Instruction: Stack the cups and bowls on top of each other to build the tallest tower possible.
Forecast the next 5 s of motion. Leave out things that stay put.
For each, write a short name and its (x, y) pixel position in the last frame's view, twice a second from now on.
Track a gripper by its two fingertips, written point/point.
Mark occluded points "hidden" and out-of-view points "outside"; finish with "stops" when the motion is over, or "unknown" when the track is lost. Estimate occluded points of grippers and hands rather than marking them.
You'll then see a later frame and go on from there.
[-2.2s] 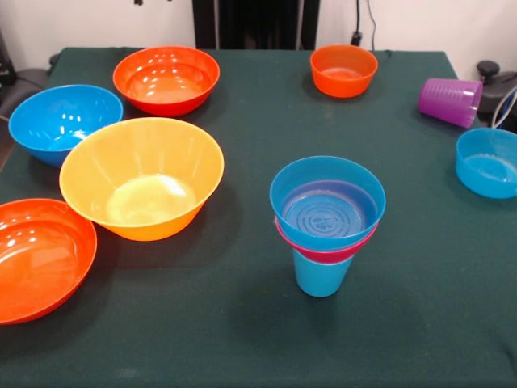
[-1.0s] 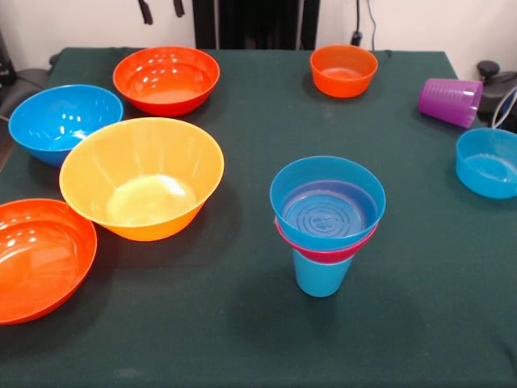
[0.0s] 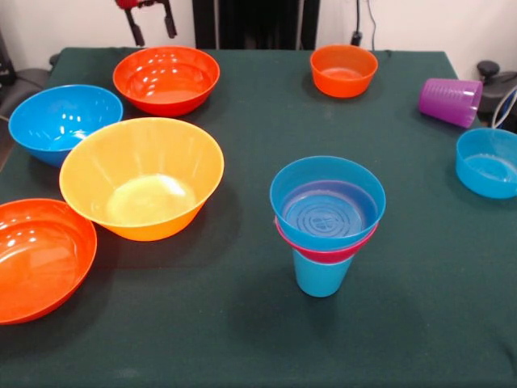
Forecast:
red gripper with black fingers: (141, 44)/(173, 36) (143, 57)/(177, 48) (134, 82)/(171, 73) (121, 104)/(162, 95) (102, 112)/(145, 104) (70, 92)/(113, 88) (55, 80)/(98, 79) (71, 84)/(111, 83) (87, 88)/(125, 86) (90, 86)/(128, 85) (96, 91)/(135, 89)

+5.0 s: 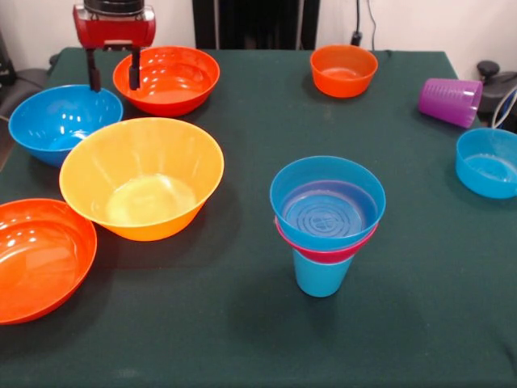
large blue bowl: (66, 126) (66, 126) (66, 126) (66, 126) (65, 126) (61, 125) (59, 124) (62, 120) (63, 115) (55, 119) (56, 115)
red gripper with black fingers: (95, 90)/(134, 88) (103, 102)/(142, 100) (102, 119)/(141, 118) (96, 132)/(134, 130) (91, 127)/(129, 126) (84, 119)/(122, 118) (86, 118)/(123, 118) (94, 122)/(130, 122) (98, 122)/(125, 122) (98, 120)/(112, 123) (98, 116)/(112, 119)

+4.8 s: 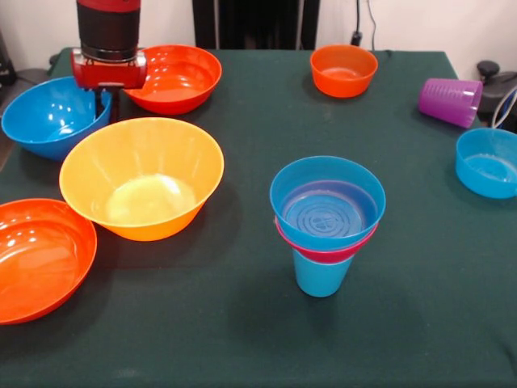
large blue bowl: (57, 118) (53, 112) (70, 87) (97, 51) (85, 23) (48, 25) (37, 55) (102, 98) (212, 122) (257, 132) (257, 126)
red gripper with black fingers: (100, 120)/(114, 122) (95, 109)/(109, 114) (116, 90)/(132, 95) (144, 56)/(160, 61) (135, 31)/(153, 38) (101, 37)/(121, 46) (98, 70)/(120, 82) (175, 114)/(199, 126) (279, 146)/(303, 154) (319, 157)/(343, 167) (321, 151)/(346, 163)

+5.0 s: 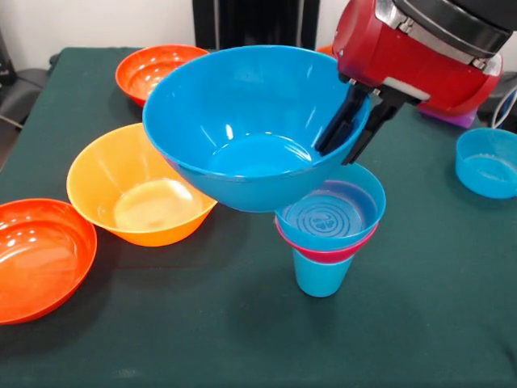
large blue bowl: (257, 126) (255, 119) (303, 117) (360, 117) (367, 121) (357, 129) (342, 139) (327, 142) (320, 140) stops
red gripper with black fingers: (321, 151)/(346, 163) (318, 144)/(344, 158) (364, 143)/(390, 154) (416, 141)/(443, 154) (421, 144)/(447, 158) (409, 155)/(435, 167) (393, 167)/(417, 178) (376, 172)/(400, 184) (368, 171)/(391, 183) (369, 170)/(393, 182) (369, 166)/(393, 178)

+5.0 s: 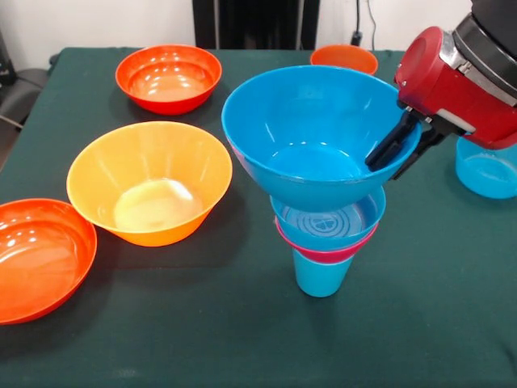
large blue bowl: (322, 137) (315, 131) (326, 136) (337, 139) (339, 146) (329, 154) (327, 154) (342, 154) (340, 153) (325, 158) (312, 169)
red gripper with black fingers: (370, 167)/(393, 179) (366, 159)/(388, 173) (378, 161)/(401, 175) (389, 163)/(412, 177) (392, 169)/(415, 183) (382, 176)/(403, 189) (379, 177)/(400, 190) (392, 179)/(415, 190) (390, 178)/(412, 189) (372, 184)/(393, 195) (358, 197)/(377, 206)

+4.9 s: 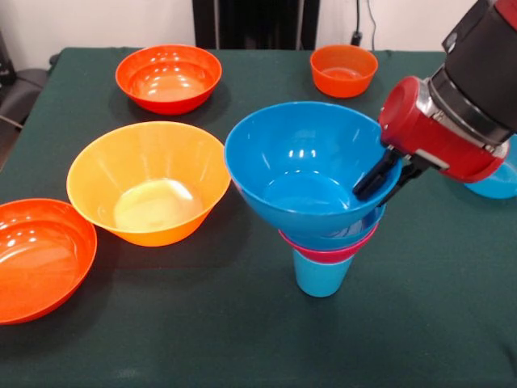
large blue bowl: (313, 167) (309, 180) (311, 182) (317, 183) (321, 179) (324, 177) (324, 176) (318, 170) (315, 162) (319, 159) (324, 159)
red gripper with black fingers: (359, 196)/(378, 205) (353, 208)/(372, 216) (355, 209)/(375, 217) (360, 209)/(380, 216) (365, 206)/(386, 214) (369, 203)/(389, 213) (369, 203)/(389, 213) (363, 197)/(382, 206) (360, 190)/(380, 199) (363, 187)/(383, 196) (368, 187)/(388, 196)

